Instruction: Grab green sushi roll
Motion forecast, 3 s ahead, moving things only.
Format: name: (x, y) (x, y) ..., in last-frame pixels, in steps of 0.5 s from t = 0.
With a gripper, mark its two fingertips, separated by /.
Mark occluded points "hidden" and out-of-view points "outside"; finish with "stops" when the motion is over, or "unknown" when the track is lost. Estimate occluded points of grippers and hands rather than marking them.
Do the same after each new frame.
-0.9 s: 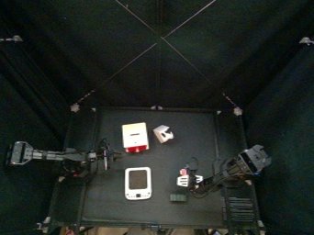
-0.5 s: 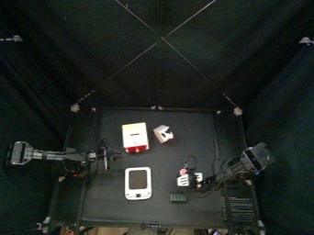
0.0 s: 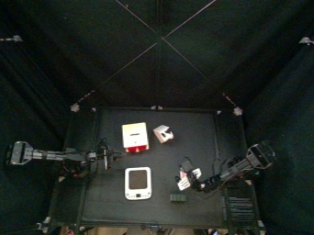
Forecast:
robot's right gripper: (174, 178)/(182, 172) (177, 194)/(181, 183) (177, 205)/(180, 193) (177, 205)/(180, 194) (176, 204)/(178, 193) (176, 203)/(178, 194) (174, 202)/(176, 193)

